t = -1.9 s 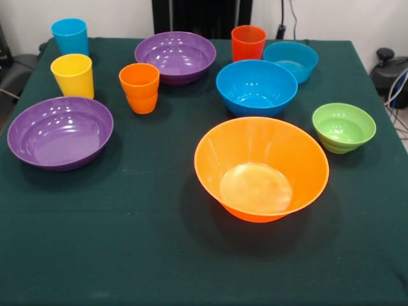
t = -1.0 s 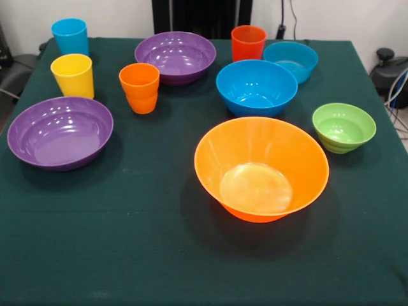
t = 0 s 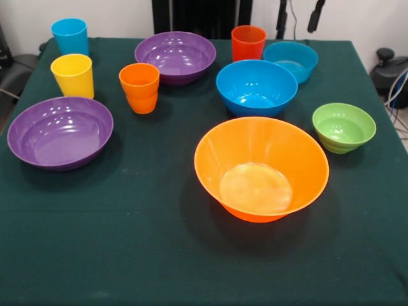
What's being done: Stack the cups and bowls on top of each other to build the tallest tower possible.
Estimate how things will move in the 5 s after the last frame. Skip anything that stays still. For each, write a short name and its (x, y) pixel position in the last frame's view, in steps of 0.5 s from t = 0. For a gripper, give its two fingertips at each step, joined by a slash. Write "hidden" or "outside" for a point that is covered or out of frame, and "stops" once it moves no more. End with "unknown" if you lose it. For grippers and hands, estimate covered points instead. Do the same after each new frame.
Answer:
large blue bowl: (256, 89) (256, 89) (256, 89) (256, 89) (256, 89) (256, 89) (256, 89) (256, 89) (257, 88) (263, 85) (270, 85)
gripper: (311, 30)/(288, 30) (305, 60)/(284, 59) (299, 64)/(278, 63) (294, 66)/(274, 65) (294, 68)/(274, 66) (295, 70)/(276, 69) (297, 72)/(277, 71) (301, 78)/(281, 76) (300, 85)/(279, 84) (304, 100)/(284, 98) (309, 108)/(289, 107)

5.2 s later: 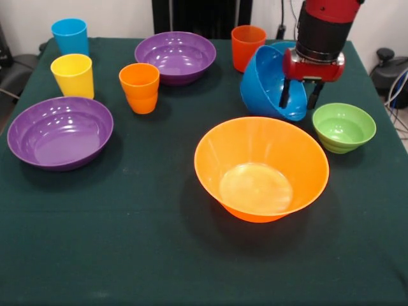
large blue bowl: (272, 85) (257, 88) stops
gripper: (309, 109)/(289, 107) (306, 109)/(285, 107) (307, 106)/(283, 104) (319, 97)/(294, 96) (325, 96)/(301, 95) (325, 96)/(301, 95) (325, 96)/(301, 95) (324, 94)/(300, 93) (326, 101)/(302, 100) (335, 108)/(310, 107) (341, 111)/(315, 111)

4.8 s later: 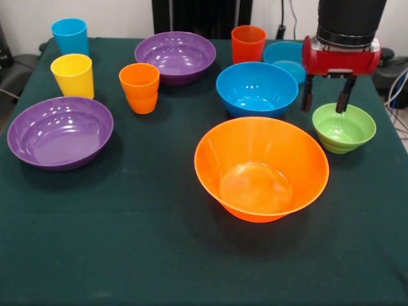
gripper: (340, 112)/(314, 111) (341, 108)/(315, 107) (335, 92)/(310, 92) (327, 88)/(303, 87) (323, 89)/(299, 88) (318, 89)/(294, 89) (311, 89)/(287, 89) (311, 89)/(287, 89) (313, 89)/(289, 88) (311, 90)/(288, 90) (310, 91)/(287, 90)

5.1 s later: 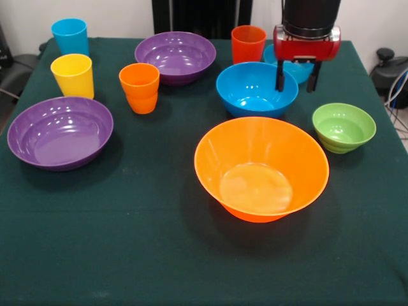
large blue bowl: (257, 91) (257, 91) (257, 91) (257, 91) (257, 91) (257, 91) (257, 91) (250, 90) stops
gripper: (309, 91)/(286, 91) (309, 93)/(286, 92) (308, 93)/(285, 93) (305, 98)/(283, 97) (304, 106)/(282, 105) (303, 108)/(281, 107) (302, 107)/(280, 106) (290, 105)/(289, 105) (290, 105)/(289, 105) (290, 99)/(289, 99) (293, 90)/(293, 90)

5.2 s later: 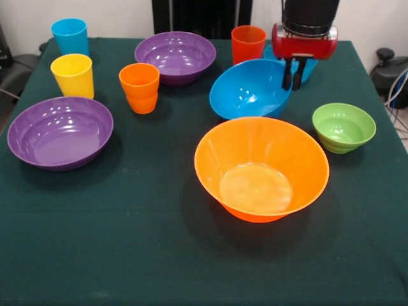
large blue bowl: (251, 91) (255, 81) (257, 73) (259, 64) (260, 60) (259, 56) (258, 51) (258, 49) (260, 48) (269, 41) (276, 40)
gripper: (294, 87)/(294, 87) (299, 75)/(299, 75) (302, 66)/(302, 66) (306, 56)/(306, 56) (306, 52)/(306, 52) (306, 49)/(306, 49) (302, 44)/(302, 44) (302, 43)/(302, 43) (306, 41)/(306, 41) (316, 33)/(316, 33) (323, 33)/(323, 33)

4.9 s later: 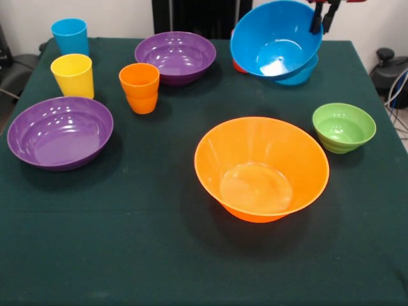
large blue bowl: (276, 40) (277, 40) (279, 49) (284, 68) (290, 78) (300, 83) (305, 84) (310, 85) (311, 86) (306, 85) (283, 97)
gripper: (323, 33)/(323, 33) (323, 32)/(323, 32) (326, 38)/(326, 38) (332, 60)/(332, 60) (340, 71)/(340, 71) (351, 80)/(351, 80) (357, 91)/(357, 91) (359, 92)/(359, 92) (361, 93)/(361, 93) (356, 92)/(356, 92) (337, 96)/(337, 96)

